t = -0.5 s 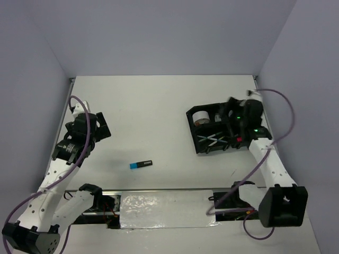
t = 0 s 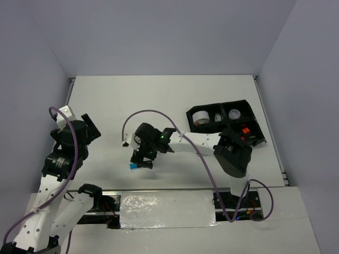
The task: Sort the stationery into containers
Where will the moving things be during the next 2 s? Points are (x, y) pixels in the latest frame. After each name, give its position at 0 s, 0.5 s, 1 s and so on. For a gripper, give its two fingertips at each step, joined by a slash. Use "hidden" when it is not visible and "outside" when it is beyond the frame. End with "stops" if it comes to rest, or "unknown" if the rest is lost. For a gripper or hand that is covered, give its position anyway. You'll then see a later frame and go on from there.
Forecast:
black highlighter with blue cap: (141, 165) hidden (207, 108) (227, 121) (251, 137)
robot's left gripper: (73, 137)/(93, 126) (77, 136)/(97, 127) (81, 134)/(100, 126) (84, 134)/(104, 127) (85, 134)/(105, 127)
robot's right gripper: (143, 166)/(147, 150) (140, 168)/(140, 159) (178, 125)/(183, 123) (250, 116)/(253, 120) (239, 117)/(253, 129)

